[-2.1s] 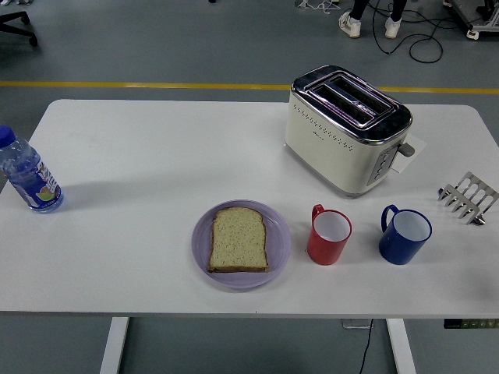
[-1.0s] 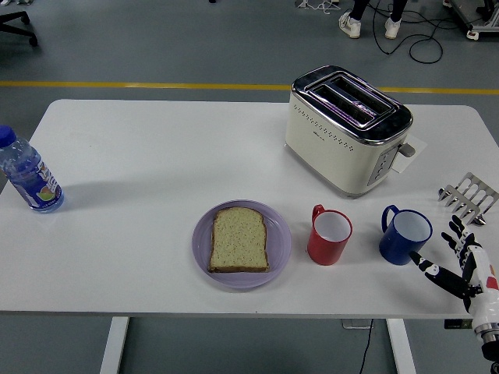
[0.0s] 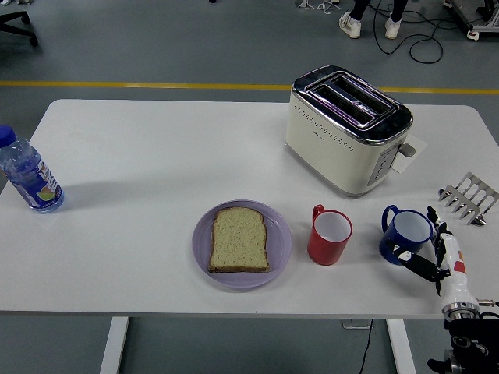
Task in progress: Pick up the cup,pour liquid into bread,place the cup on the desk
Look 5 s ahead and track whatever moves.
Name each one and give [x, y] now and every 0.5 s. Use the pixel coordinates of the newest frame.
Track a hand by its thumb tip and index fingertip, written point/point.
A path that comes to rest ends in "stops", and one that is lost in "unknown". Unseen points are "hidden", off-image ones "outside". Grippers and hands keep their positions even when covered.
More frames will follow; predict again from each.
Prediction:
blue mug: [405, 236] [406, 235] [409, 232] [411, 230] [413, 228] [414, 228] [418, 228] [424, 227] [433, 208] [440, 186] [416, 168]
white and black robot hand: [388, 243]/[429, 207] [389, 241]/[431, 207] [389, 238]/[434, 206] [391, 230]/[437, 201] [392, 230]/[441, 201] [392, 231]/[441, 201] [397, 229]/[443, 207] [405, 226]/[444, 217] [412, 209]/[452, 196] [417, 189]/[458, 171] [392, 181]/[431, 147]

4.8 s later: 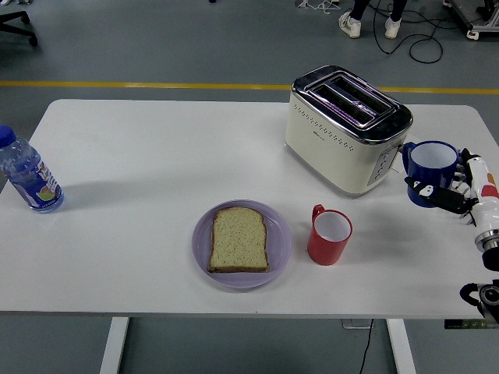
blue mug: [431, 172] [392, 161] [328, 162] [283, 180] [272, 207] [262, 210] [260, 200] [277, 165] [368, 111] [444, 116] [478, 161]
white and black robot hand: [407, 180]/[450, 153] [370, 182]/[404, 136] [318, 188]/[325, 136] [284, 204]/[270, 156] [279, 224]/[252, 188] [273, 225]/[240, 193] [269, 217]/[238, 181] [274, 195]/[270, 139] [342, 129]/[388, 86] [418, 123]/[475, 100] [459, 166]/[497, 150]

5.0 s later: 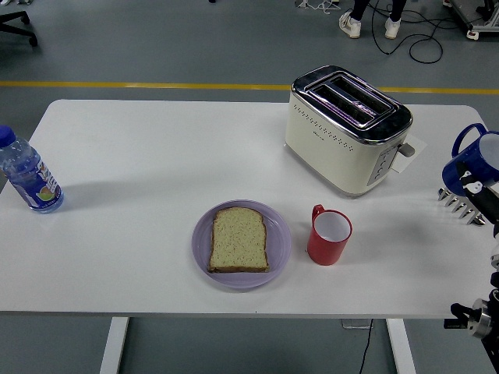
blue mug: [478, 161] [443, 206] [418, 221] [413, 222] [415, 229] stops
white and black robot hand: [459, 166]/[497, 150] [422, 208]/[466, 197] [398, 224]/[439, 212] [392, 225]/[434, 212] [394, 232]/[437, 216] [395, 235]/[436, 209] [394, 235]/[434, 202] [395, 233]/[437, 198] [407, 209]/[456, 171] [470, 189]/[491, 148] outside

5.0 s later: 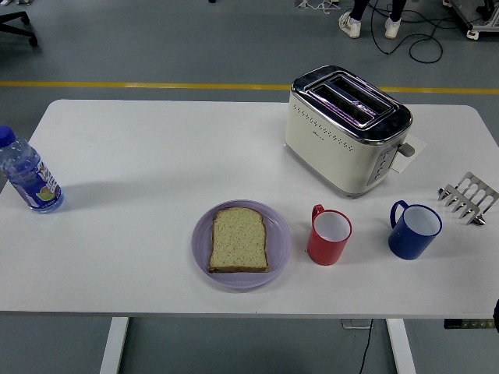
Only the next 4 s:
white and black robot hand: outside [497, 188]/[497, 156] [496, 188]/[497, 155] [491, 182]/[497, 150] [488, 180]/[497, 149] [488, 184]/[497, 152] [489, 187]/[497, 155] stops

